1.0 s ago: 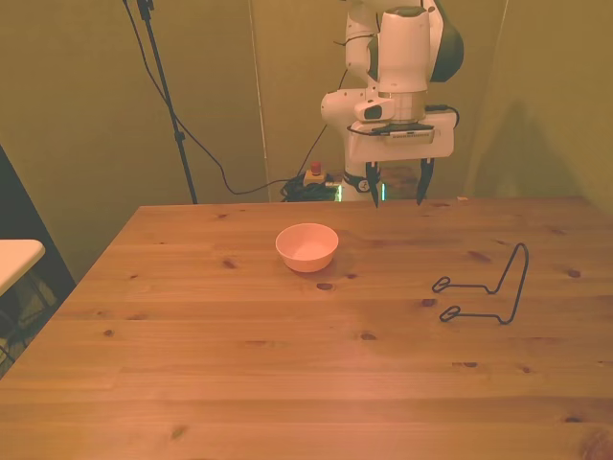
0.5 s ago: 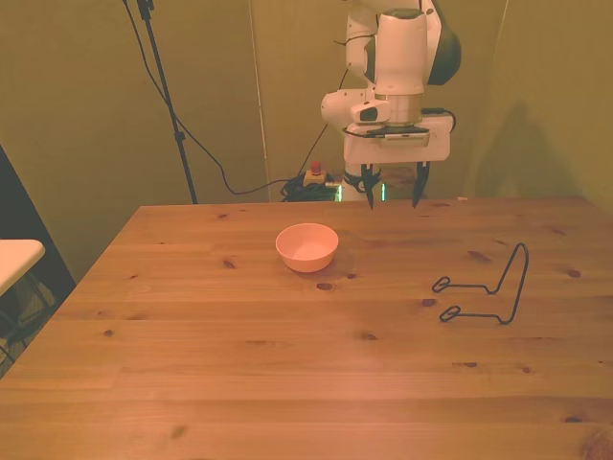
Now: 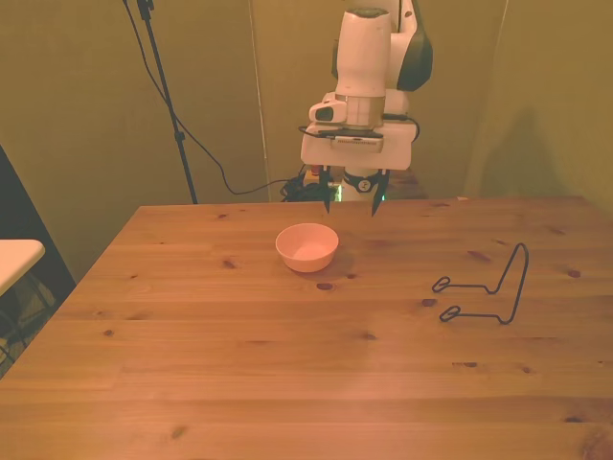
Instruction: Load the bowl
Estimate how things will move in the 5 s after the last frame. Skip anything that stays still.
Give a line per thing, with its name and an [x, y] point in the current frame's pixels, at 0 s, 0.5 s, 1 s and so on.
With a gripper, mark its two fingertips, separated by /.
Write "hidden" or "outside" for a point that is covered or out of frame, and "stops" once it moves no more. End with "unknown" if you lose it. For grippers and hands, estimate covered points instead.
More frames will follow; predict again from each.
pink plastic bowl: [307, 247] [307, 247] [307, 247] [307, 247] [309, 249] [310, 250] [353, 222] [424, 211] [461, 227] [474, 239] [487, 252]
gripper: [329, 209]/[369, 212] [315, 237]/[354, 244] [319, 248]/[358, 255] [326, 250]/[349, 255] [336, 253]/[344, 255] [339, 248]/[340, 248] [373, 206]/[373, 206] [443, 185]/[443, 185] [487, 198]/[487, 198] [497, 213]/[497, 213] [506, 225]/[506, 225]

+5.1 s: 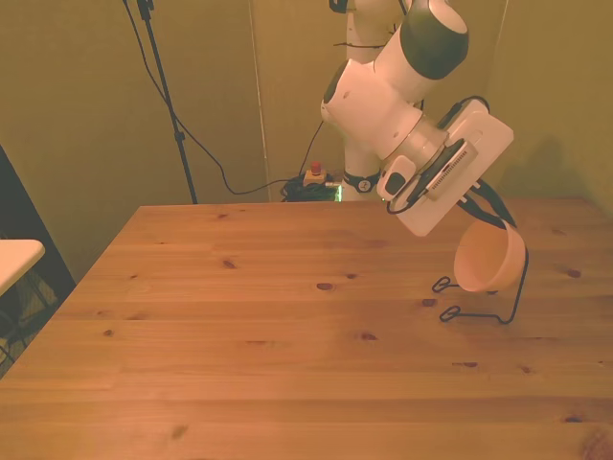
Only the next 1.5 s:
pink plastic bowl: [489, 255] [490, 267] [487, 275] [486, 278]
gripper: [507, 227]/[507, 227] [508, 239]/[508, 239] [503, 249]/[503, 249] [496, 253]/[502, 247]

